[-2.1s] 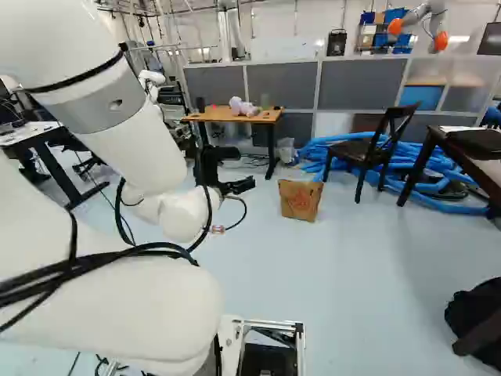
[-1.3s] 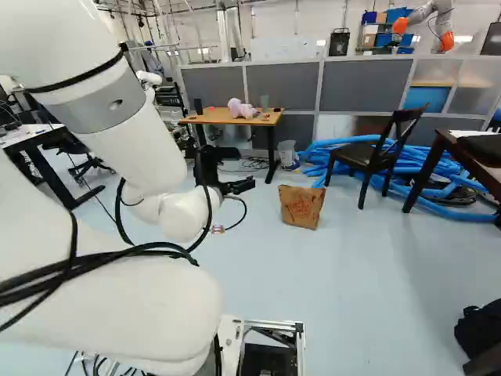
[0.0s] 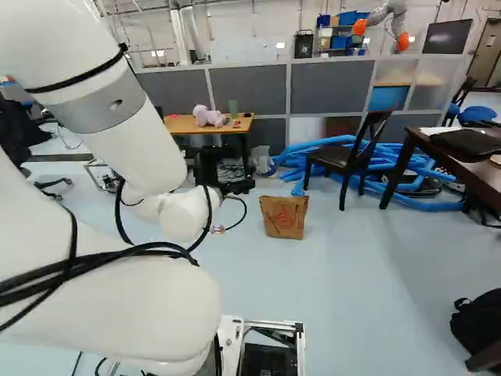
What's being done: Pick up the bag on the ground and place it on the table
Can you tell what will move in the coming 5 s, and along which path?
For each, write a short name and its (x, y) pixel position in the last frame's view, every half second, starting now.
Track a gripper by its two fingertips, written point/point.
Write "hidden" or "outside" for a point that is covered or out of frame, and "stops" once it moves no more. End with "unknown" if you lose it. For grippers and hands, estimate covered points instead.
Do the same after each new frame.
brown paper bag: (283, 217) (267, 222) (253, 230) (249, 242) (254, 254) (257, 261) stops

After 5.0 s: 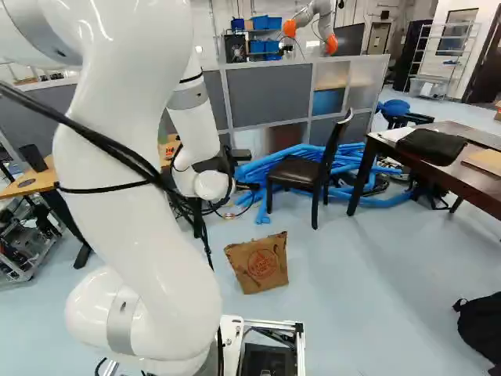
black two-finger gripper: (259, 188)/(255, 184) (260, 195)/(256, 191) (261, 201)/(257, 197) (261, 206)/(257, 202) (263, 211)/(258, 206) (264, 216)/(259, 211) (265, 221)/(261, 216) (266, 224)/(262, 219) (267, 229)/(262, 224) (266, 240)/(262, 234) (263, 252)/(261, 244)

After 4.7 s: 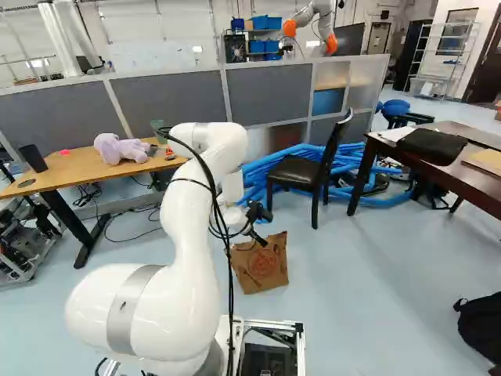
brown paper bag: (259, 262) (259, 262) (259, 262) (259, 262) (259, 262) (259, 260) (258, 255) (258, 250) (254, 246) (250, 244) (245, 243)
black two-finger gripper: (265, 245)/(262, 238) (261, 256)/(260, 249) (261, 261)/(261, 253) (261, 262)/(261, 254) (261, 260)/(261, 255) (260, 256)/(261, 253) (259, 251)/(260, 249) (258, 246)/(259, 244) (255, 243)/(257, 241) (252, 240)/(254, 238) (249, 238)/(250, 236)

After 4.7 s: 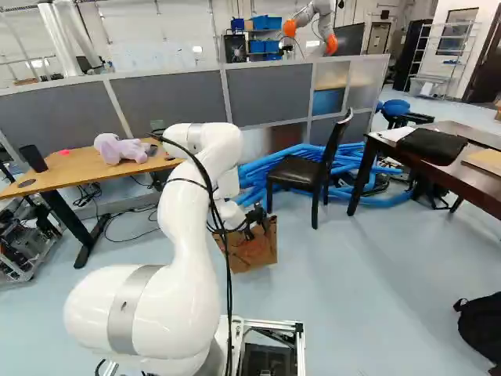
brown paper bag: (247, 244) (244, 243) (241, 243) (237, 242) (233, 243) (231, 243) (229, 241) (227, 237) (225, 234) (223, 230) (219, 225)
black two-finger gripper: (250, 239)/(252, 237) (248, 237)/(249, 236) (245, 235)/(247, 234) (243, 233)/(244, 232) (240, 233)/(241, 232) (238, 231)/(239, 230) (236, 227)/(238, 226) (235, 223)/(236, 221) (233, 220)/(234, 218) (230, 215)/(231, 214) (227, 210)/(228, 209)

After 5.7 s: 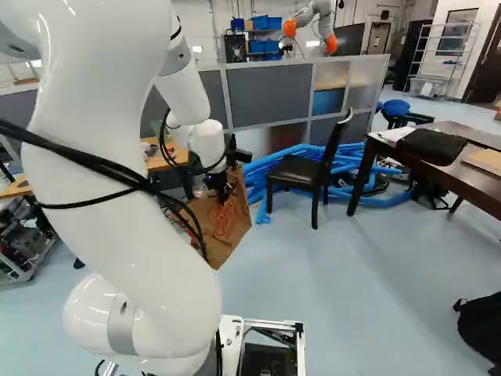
brown paper bag: (214, 218) (210, 211) (207, 204) (205, 196) (203, 187) (202, 178) (193, 176) (180, 172) (175, 164) (175, 153) (175, 141)
black two-finger gripper: (222, 203)/(223, 201) (219, 196)/(220, 195) (216, 190)/(217, 188) (214, 182)/(215, 180) (213, 172)/(214, 171) (212, 163)/(213, 162) (203, 156)/(205, 155) (191, 152)/(193, 150) (187, 142)/(189, 141) (186, 131)/(188, 129) (186, 119)/(187, 117)

